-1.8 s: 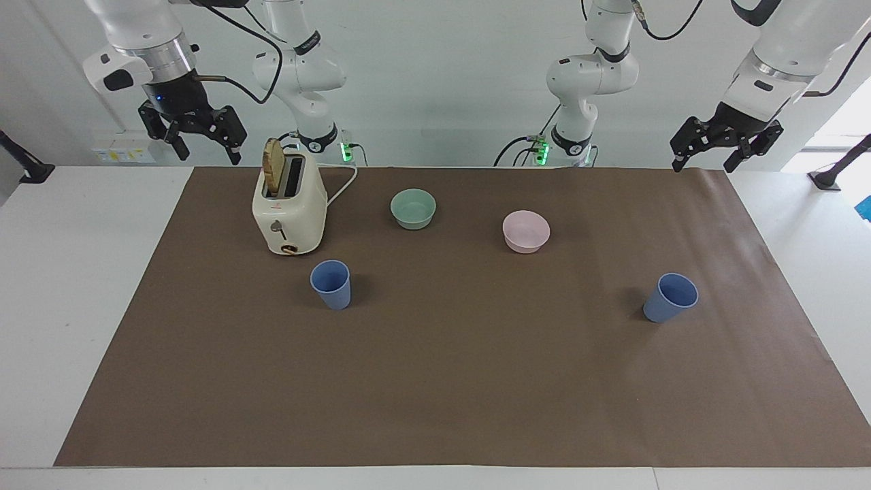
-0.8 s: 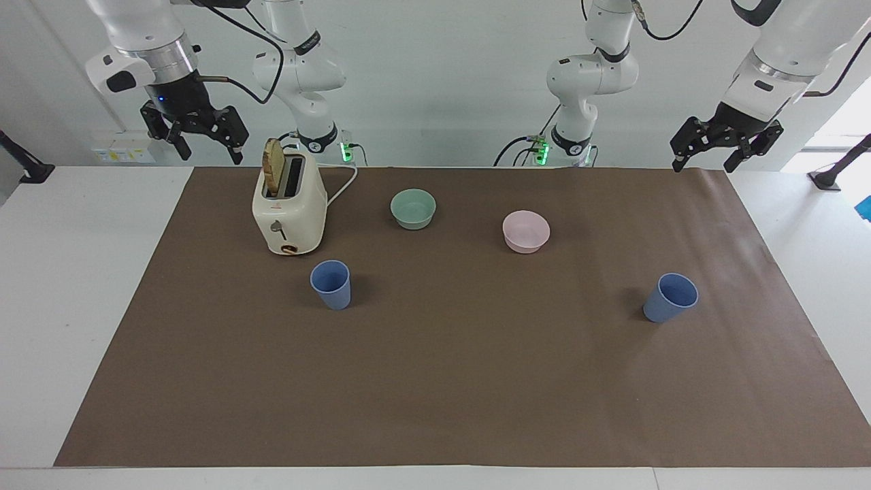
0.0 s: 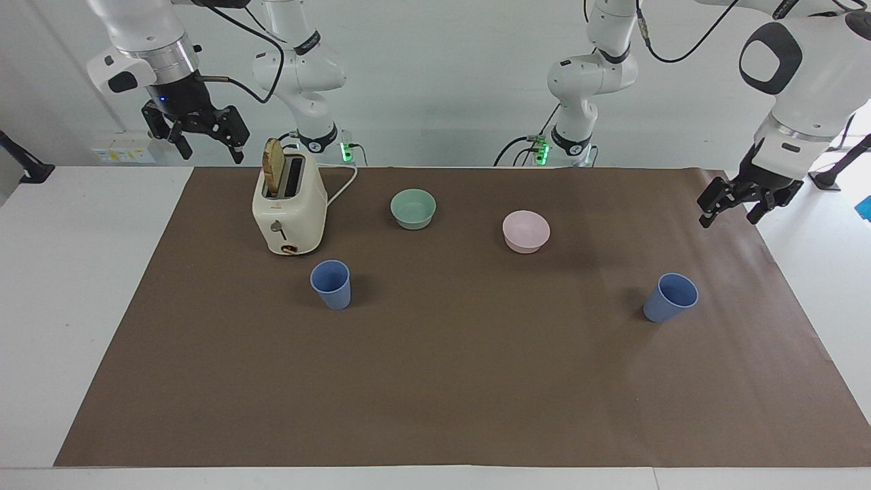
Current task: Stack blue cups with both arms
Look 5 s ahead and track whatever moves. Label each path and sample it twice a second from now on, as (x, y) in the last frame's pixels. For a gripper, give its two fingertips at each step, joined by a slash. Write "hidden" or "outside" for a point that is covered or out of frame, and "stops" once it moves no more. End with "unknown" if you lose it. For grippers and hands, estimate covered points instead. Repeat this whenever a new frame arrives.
blue cup: (671, 297) (671, 297) (671, 297) (671, 297) (671, 297) (669, 294) (668, 293) (671, 279) (600, 275) (535, 271) (507, 280)
robot's left gripper: (708, 225)/(752, 221) (710, 265)/(752, 260) (695, 282)/(734, 277) (686, 282)/(722, 277) (678, 284)/(714, 279) (686, 286)/(698, 284) (690, 286)/(692, 285) (694, 270)/(696, 270) (618, 268)/(620, 267) (552, 262)/(554, 262) (522, 273)/(524, 273)

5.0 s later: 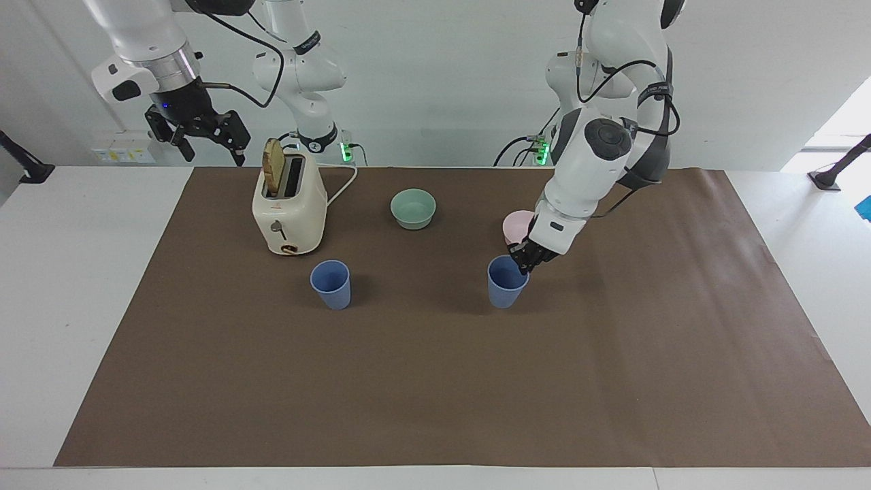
blue cup: (508, 280) (495, 282) stops
blue cup: (331, 284) (331, 284) (331, 284) (331, 284) (331, 284) (331, 284) (331, 284) (330, 284) (332, 274) (358, 249) (412, 240)
robot's left gripper: (524, 273)/(526, 272) (503, 273)/(505, 273) (501, 277)/(503, 277) (489, 276)/(518, 271) (518, 253)/(555, 246) (607, 235)/(649, 229) (657, 226)/(702, 222) (678, 186)/(726, 183) (677, 170)/(726, 166) stops
robot's right gripper: (193, 158)/(239, 163) (193, 159)/(239, 164) (193, 159)/(239, 164) (206, 178)/(253, 181) (259, 246)/(305, 245) (289, 274)/(329, 270) (295, 281)/(331, 278) (312, 283)/(316, 283) (311, 278)/(313, 278) (332, 245)/(335, 245) (393, 235)/(396, 235)

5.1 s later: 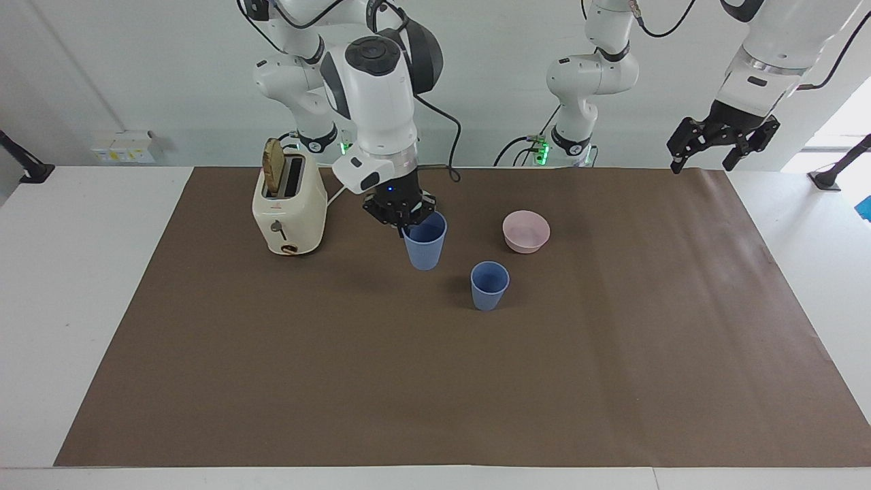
blue cup: (425, 240) (477, 257) (492, 263) (496, 265) (497, 265) (497, 265) (499, 267) (497, 269) (495, 270) (491, 275) (490, 279)
robot's right gripper: (405, 235)/(407, 235) (456, 251)/(458, 251) (472, 257)/(474, 257) (478, 260)/(480, 261) (477, 257)/(479, 258) (477, 257)/(479, 257) (478, 260)/(481, 260) (477, 262)/(479, 262) (474, 263)/(477, 264) (473, 262)/(479, 263) (459, 261)/(487, 265)

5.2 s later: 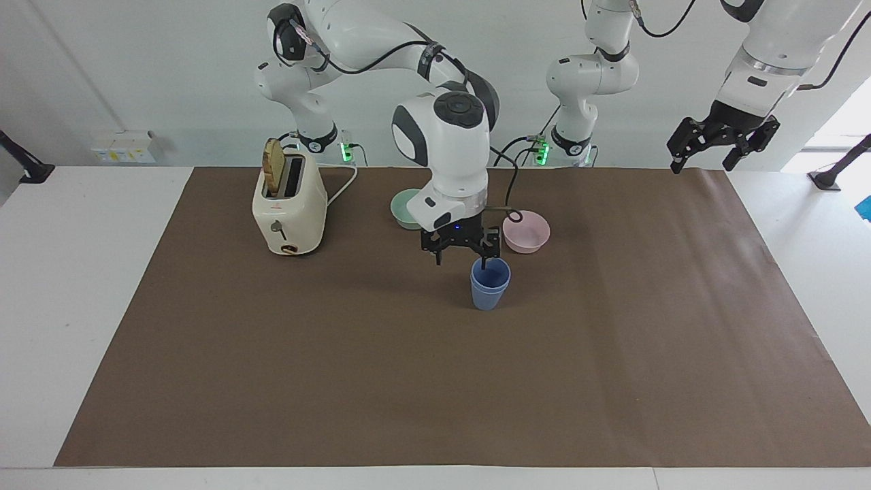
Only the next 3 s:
robot's right gripper: (439, 263)/(479, 267) (355, 246)/(403, 251) (267, 207)/(317, 214) (210, 169)/(259, 178) (203, 149)/(250, 156) (197, 139)/(246, 144) (195, 146)/(244, 150)

